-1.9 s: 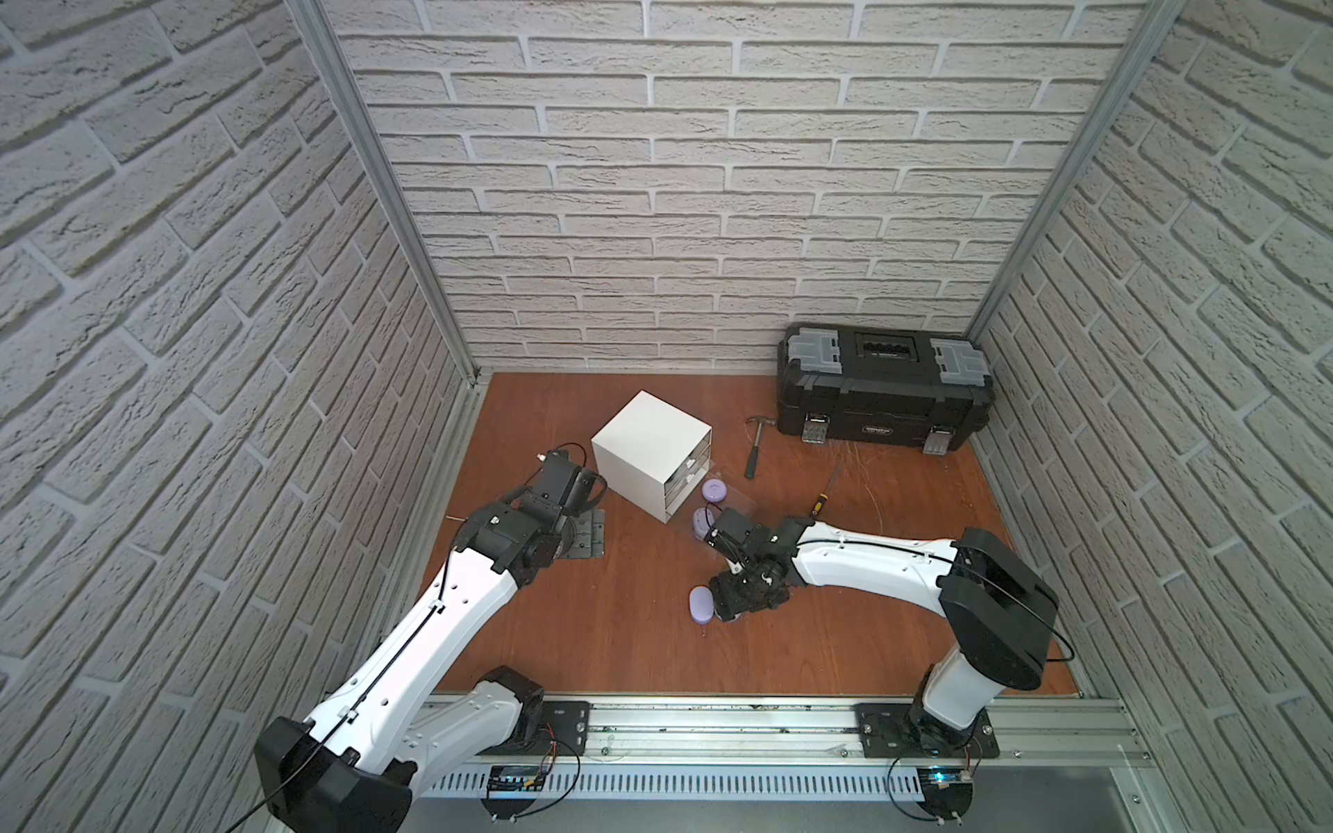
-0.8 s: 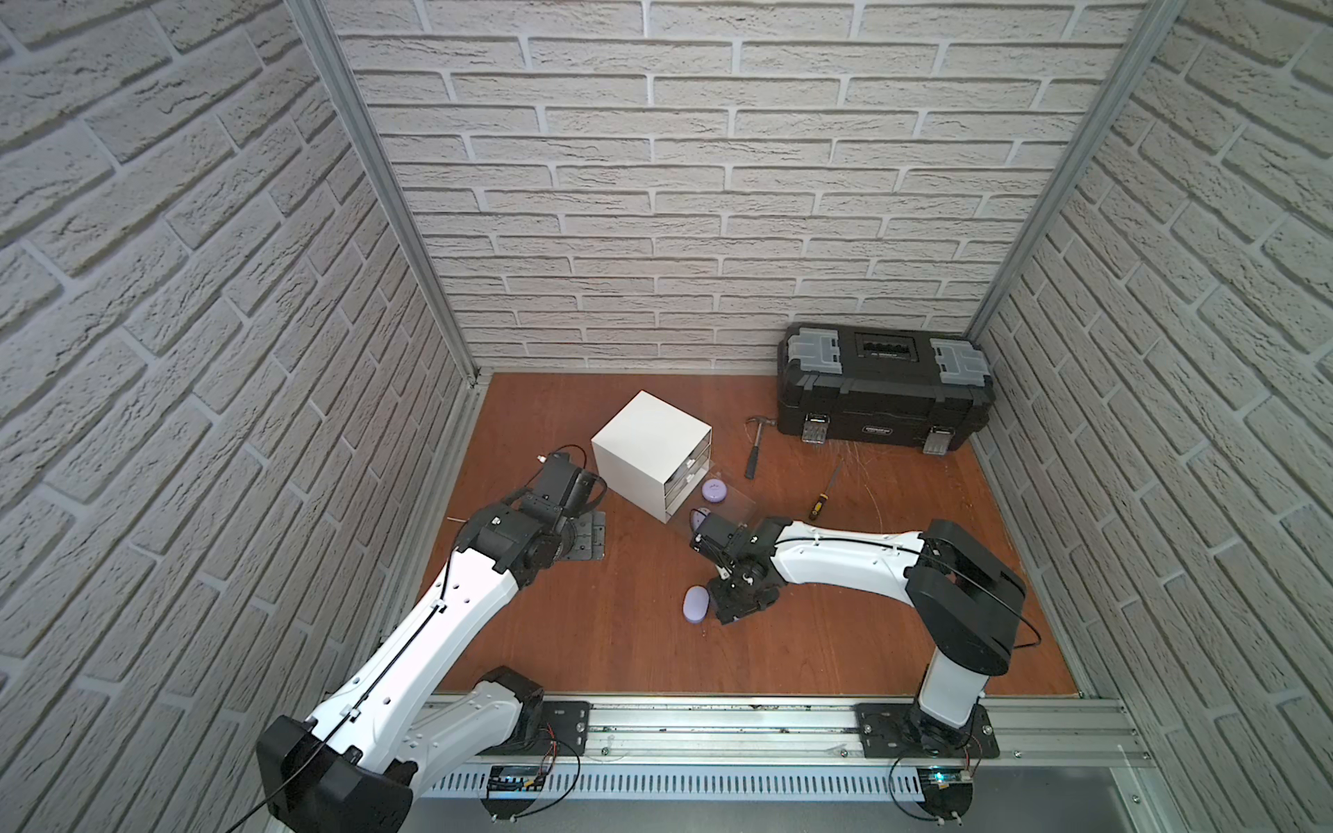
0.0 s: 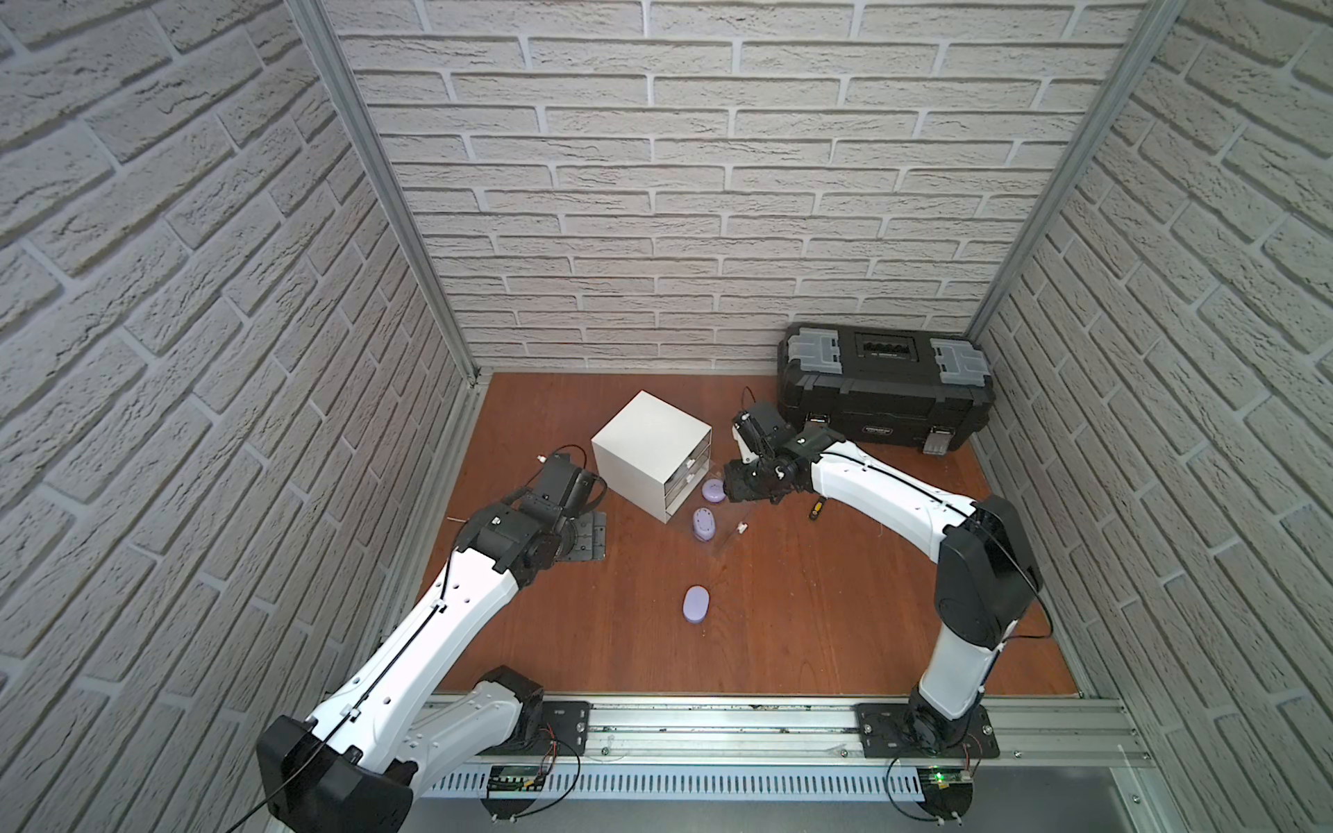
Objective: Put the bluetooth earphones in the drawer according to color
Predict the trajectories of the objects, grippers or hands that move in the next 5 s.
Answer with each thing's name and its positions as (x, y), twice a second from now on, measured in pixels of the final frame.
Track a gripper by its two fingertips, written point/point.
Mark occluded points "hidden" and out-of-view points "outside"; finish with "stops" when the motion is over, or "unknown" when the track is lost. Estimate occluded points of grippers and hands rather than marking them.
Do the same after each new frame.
robot's left gripper: (541, 535)/(593, 533) (542, 535)/(594, 533) (542, 535)/(595, 534) (542, 535)/(595, 534) (542, 536)/(594, 534) (582, 548)/(631, 554) (660, 564)/(694, 574) (685, 575)/(718, 584) (681, 592)/(714, 600) (685, 602)/(709, 608) (678, 593)/(701, 598)
robot's right gripper: (725, 489)/(750, 486) (718, 489)/(742, 487) (721, 496)/(744, 494) (720, 498)/(746, 495) (724, 481)/(753, 478) (755, 483)/(785, 482) (788, 492)/(818, 495) (795, 493)/(825, 497) stops

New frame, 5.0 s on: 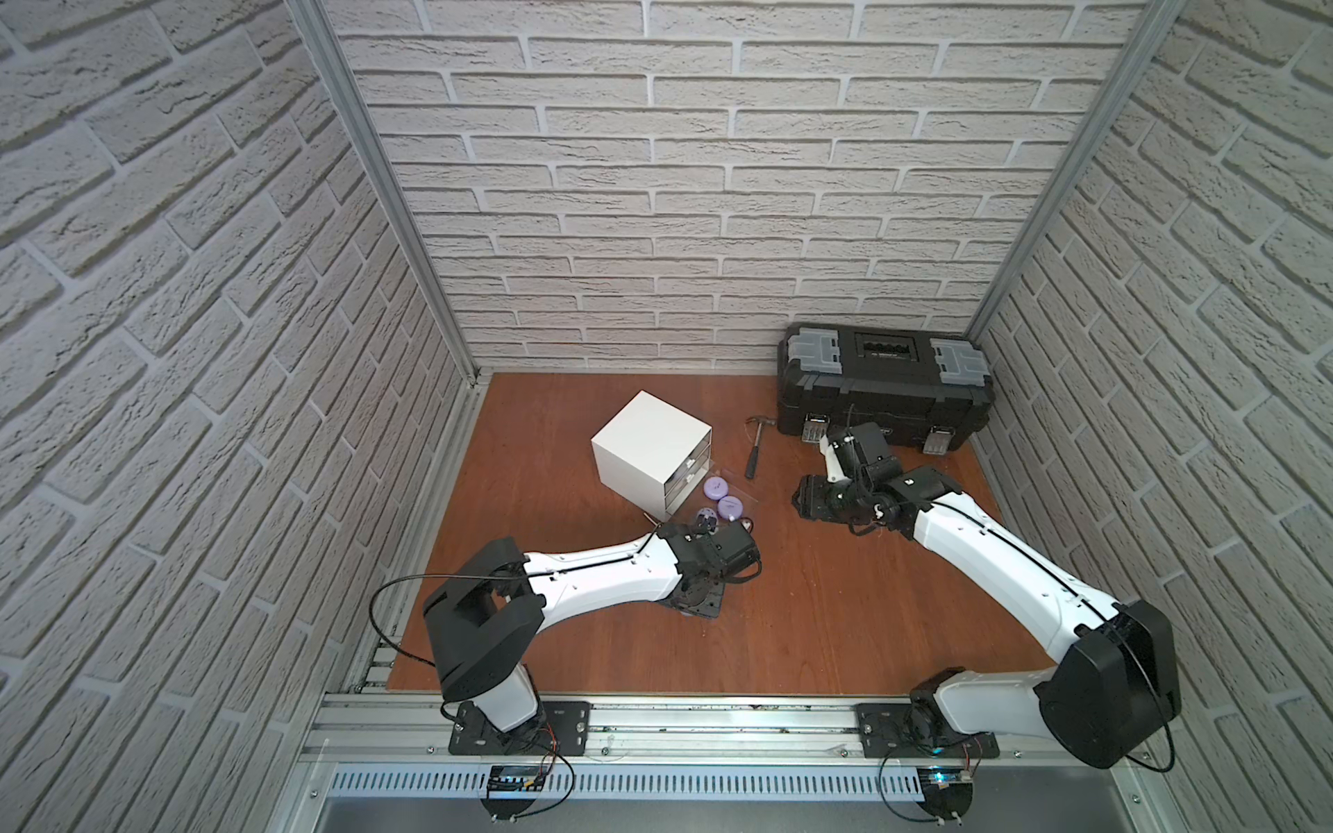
robot's left gripper: (678, 592)/(701, 598) (686, 510)/(709, 516) (707, 498)/(728, 504) (716, 506)/(737, 513) (720, 515)/(740, 523) (708, 531)/(728, 539) (703, 527)/(729, 538) (689, 483)/(734, 500) (596, 401)/(646, 405) (621, 381)/(663, 380) (631, 410)/(668, 405)
robot's right gripper: (794, 500)/(824, 504) (803, 500)/(832, 505) (807, 503)/(837, 508) (807, 505)/(837, 511) (805, 507)/(834, 513) (803, 507)/(831, 513) (803, 508)/(831, 513) (796, 509)/(821, 515) (782, 546)/(783, 547) stops

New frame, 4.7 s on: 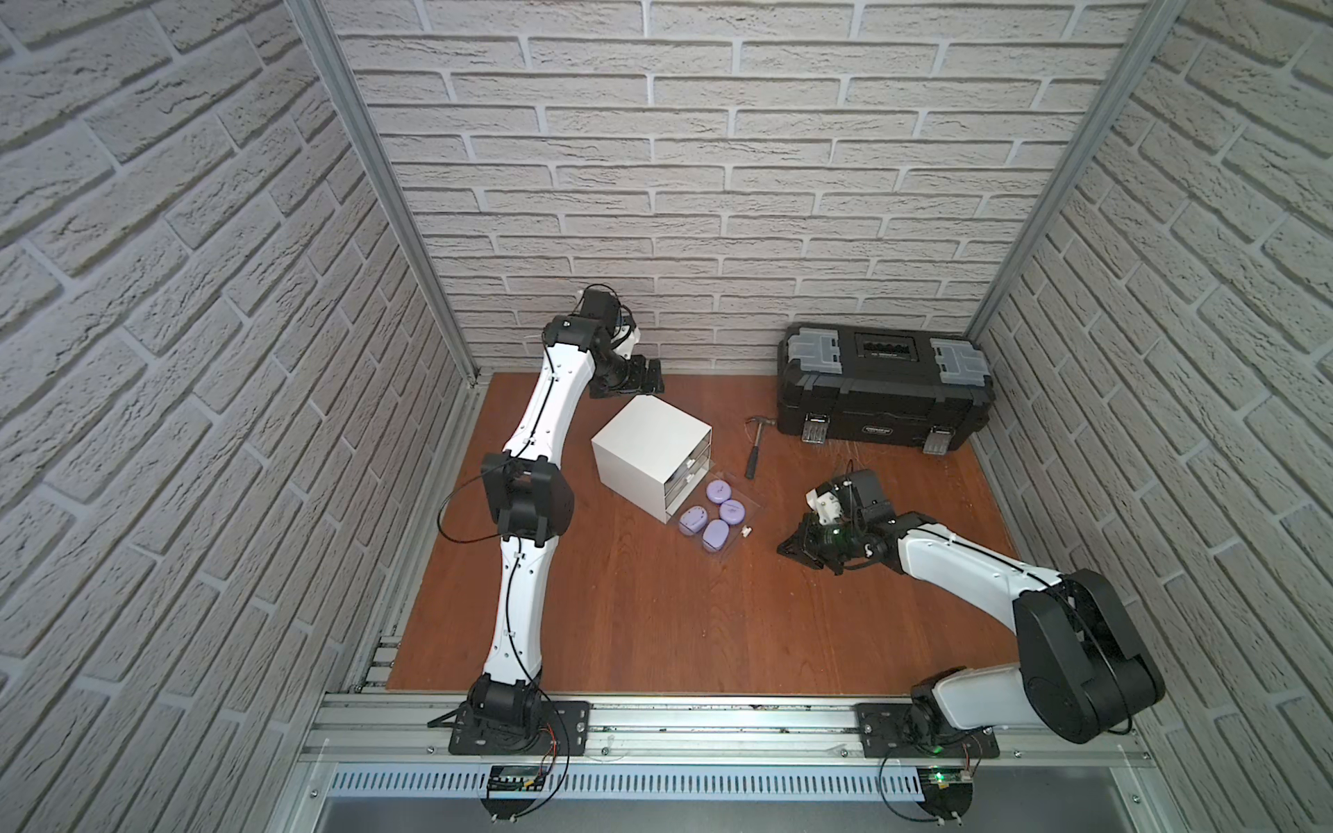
white drawer cabinet: (652, 454) (666, 461) (679, 470) (681, 473) (687, 476) stops
round purple earphone case: (731, 510) (740, 524) (746, 533) (735, 525) (727, 519) hidden hidden hidden hidden hidden hidden
robot's left gripper: (623, 392)/(664, 389) (635, 409)/(672, 405) (665, 416)/(701, 415) (666, 422)/(702, 422) (668, 423)/(703, 423) (684, 431)/(718, 433) (676, 433)/(716, 435) (629, 385)/(678, 394) (482, 470)/(542, 462) (469, 513)/(521, 498) (491, 494)/(540, 487)
robot's right gripper: (779, 550)/(780, 551) (776, 557)/(777, 558) (770, 549)/(771, 550) (751, 552)/(752, 552) (736, 531)/(737, 531) (724, 528)/(725, 529) (727, 524)/(734, 528) (776, 500)/(795, 502) (871, 467)/(907, 471) (883, 487)/(919, 493) (870, 483)/(914, 489)

